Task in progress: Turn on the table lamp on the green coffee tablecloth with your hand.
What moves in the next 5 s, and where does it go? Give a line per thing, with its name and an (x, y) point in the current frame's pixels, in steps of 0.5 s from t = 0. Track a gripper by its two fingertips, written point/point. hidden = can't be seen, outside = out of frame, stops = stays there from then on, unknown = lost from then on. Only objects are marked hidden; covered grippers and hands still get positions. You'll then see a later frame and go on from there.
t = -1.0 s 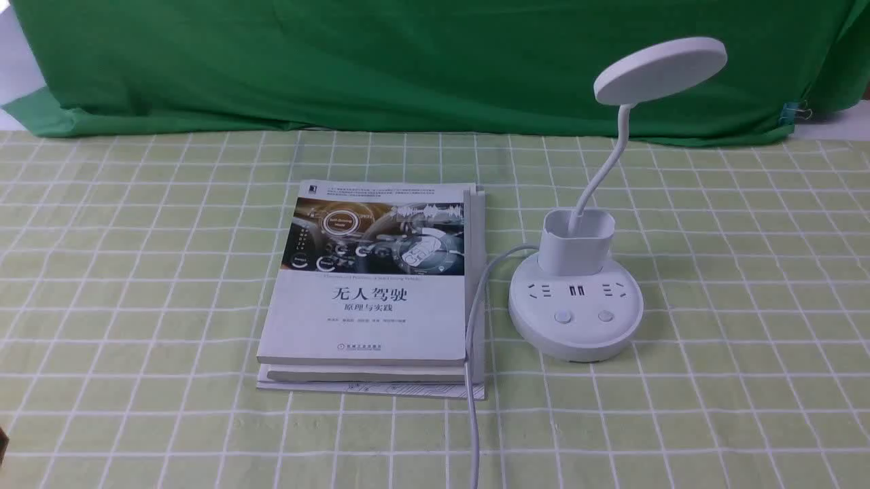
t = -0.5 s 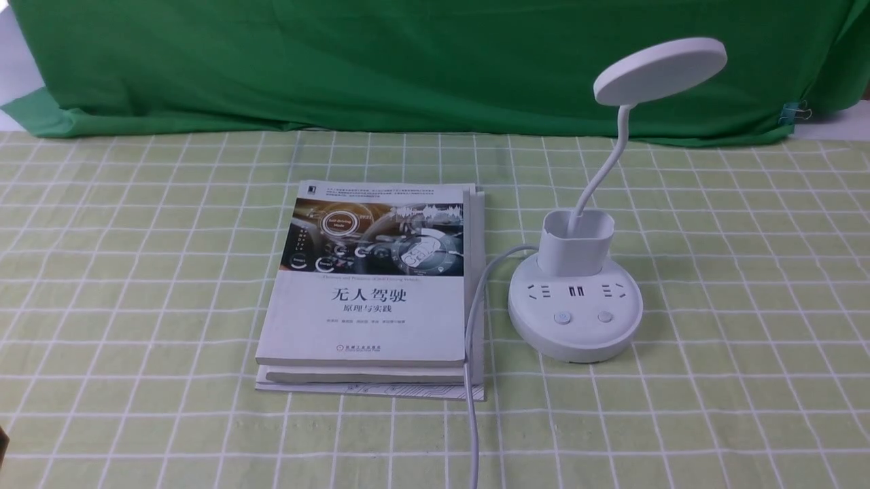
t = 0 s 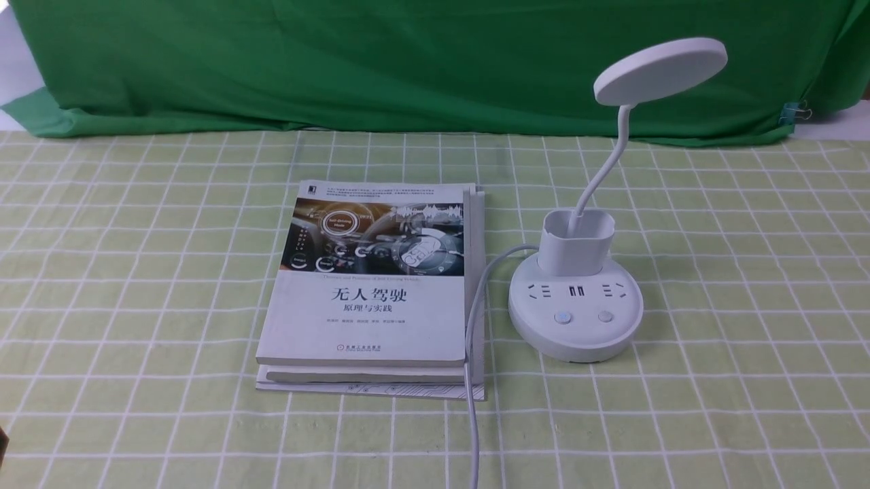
robot's right gripper: outside outside (765, 353)/(769, 352) (670, 302)/(673, 302) (600, 304)/(603, 303) (608, 297)/(611, 296) (604, 314)/(607, 313) (617, 301)/(620, 300) (680, 379)/(684, 378) (788, 416)/(794, 414) outside

